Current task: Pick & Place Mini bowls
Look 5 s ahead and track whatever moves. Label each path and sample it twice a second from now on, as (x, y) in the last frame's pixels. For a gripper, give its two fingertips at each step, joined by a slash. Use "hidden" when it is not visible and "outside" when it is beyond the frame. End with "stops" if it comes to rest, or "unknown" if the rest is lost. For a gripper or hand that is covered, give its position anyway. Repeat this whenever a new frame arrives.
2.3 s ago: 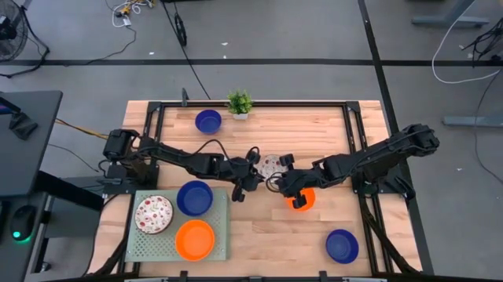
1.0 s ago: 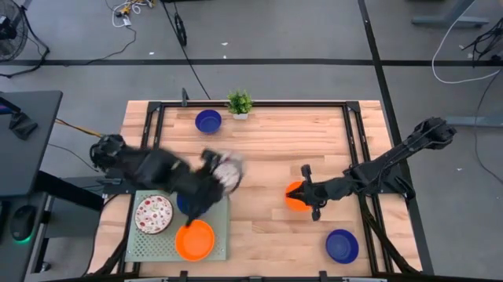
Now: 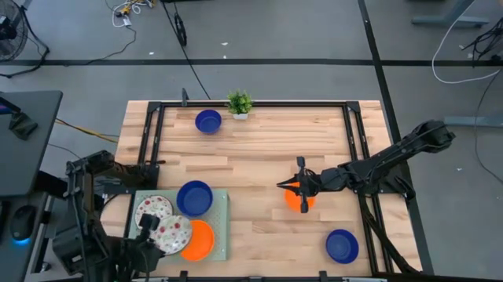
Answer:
white patterned mini bowl: (171, 234) (168, 220) (156, 212) (152, 206) stops
robot's left gripper: (165, 254)/(164, 255) (157, 242)/(157, 242) (147, 223)/(147, 224) (145, 222)/(145, 222) (145, 219)/(144, 225) (150, 215)/(148, 225) (156, 216)/(156, 216) (158, 213)/(158, 213) (154, 214)/(154, 214) (160, 218)/(160, 218) (165, 216)/(165, 216)

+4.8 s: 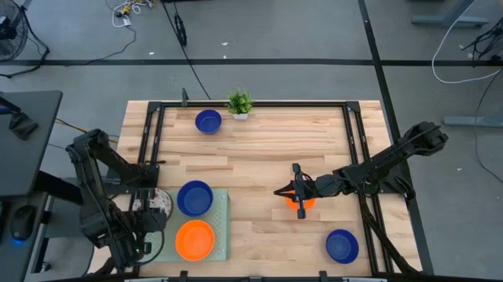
orange mini bowl: (299, 197) (299, 197) (299, 197) (299, 197) (299, 197) (299, 197) (297, 200) (270, 227) (221, 228) (197, 234) (192, 233)
robot's left gripper: (162, 219)/(162, 219) (182, 195)/(182, 195) (245, 185)/(245, 185) (294, 189)/(294, 190) (292, 201)/(288, 206) (292, 203)/(287, 209) (291, 211)/(290, 211) (269, 246)/(268, 246) (215, 242)/(215, 242) (195, 260)/(195, 261) (195, 254)/(194, 254)
robot's right gripper: (274, 193)/(274, 192) (276, 191)/(276, 190) (309, 214)/(309, 214) (321, 237)/(321, 237) (318, 243)/(318, 243) stops

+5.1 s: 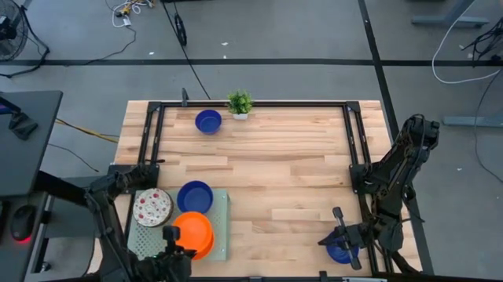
robot's left gripper: (195, 252)/(195, 253) (198, 251)/(198, 255) (201, 249)/(201, 263) (247, 228)/(244, 238) (277, 172)/(275, 178) (254, 142)/(254, 145) (222, 123)/(223, 125) (214, 127)/(217, 135) (212, 128)/(215, 135) (213, 129)/(215, 135) (214, 133)/(214, 133)
robot's right gripper: (318, 244)/(318, 244) (315, 241)/(315, 241) (314, 241)/(314, 240) (308, 238)/(308, 237) (308, 246)/(308, 244) (307, 247)/(306, 245) (297, 231)/(296, 229) (282, 191)/(283, 189) (282, 183)/(283, 181) stops

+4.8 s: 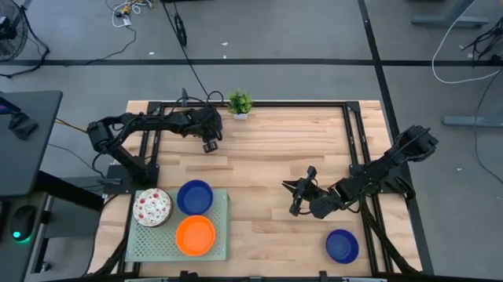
blue mini bowl: (208, 121) (212, 123) (233, 137) (214, 178) (198, 188) (194, 194) stops
robot's left gripper: (213, 131)/(215, 134) (216, 135)/(216, 136) (232, 150)/(232, 150) (213, 194)/(213, 194) (190, 210)/(190, 210) (194, 210)/(194, 214) (207, 200)/(207, 214) (258, 185)/(257, 191) (289, 169)/(289, 170) (276, 160)/(276, 160) (255, 170)/(255, 170)
robot's right gripper: (282, 183)/(283, 181) (282, 185)/(283, 183) (282, 186)/(282, 184) (280, 188)/(281, 186) (279, 188)/(280, 187) (278, 191)/(279, 190) (278, 196)/(279, 194) (295, 219)/(295, 219) (299, 230)/(299, 230) (301, 243)/(301, 243) (326, 240)/(326, 240)

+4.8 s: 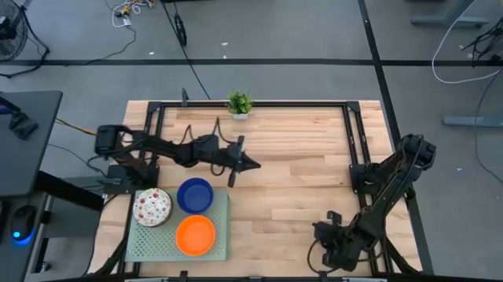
blue mini bowl: hidden hidden (342, 246) (319, 234) (291, 218) (270, 195) (265, 188) (262, 184) (264, 176) (259, 178) (228, 192)
robot's left gripper: (262, 167)/(261, 167) (255, 169)/(255, 170) (255, 170)/(255, 170) (255, 170)/(255, 170) (257, 178)/(256, 182) (260, 188)/(254, 199) (260, 187)/(255, 197) (256, 191)/(255, 193) (258, 188)/(258, 189) (261, 193)/(261, 193) (226, 211)/(226, 212)
robot's right gripper: (315, 241)/(315, 241) (331, 256)/(333, 251) (329, 262)/(331, 252) (329, 258)/(330, 253) (302, 236)/(302, 236) (279, 211)/(279, 211) (274, 196)/(274, 196) (271, 194)/(271, 194) (272, 183)/(270, 178) (291, 216)/(290, 214) (296, 226)/(296, 226)

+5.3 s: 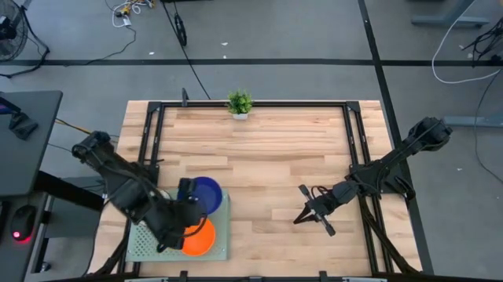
white patterned mini bowl: (152, 206) (152, 206) (152, 206) (152, 206) (152, 206) (152, 206) (152, 206) (152, 206) (153, 204) (156, 198) (158, 192)
white patterned large bowl: hidden hidden hidden hidden hidden (154, 208) (154, 208) (154, 208) (155, 206) (157, 200) (159, 194)
blue mini bowl: (202, 196) (188, 197) (190, 193) (192, 194) (195, 196) stops
robot's left gripper: (205, 215)/(205, 215) (193, 219)/(193, 219) (196, 209)/(196, 210) (197, 209)/(197, 211) (197, 205)/(199, 213) (202, 215)/(202, 218) (216, 201)/(216, 203) (241, 168)/(241, 168) (199, 158)/(199, 158) (191, 165)/(191, 165) (192, 166)/(192, 166)
robot's right gripper: (294, 224)/(294, 223) (294, 223)/(294, 222) (294, 223)/(294, 222) (294, 223)/(294, 222) (294, 223)/(294, 222) (294, 223)/(294, 222) (290, 216)/(290, 216) stops

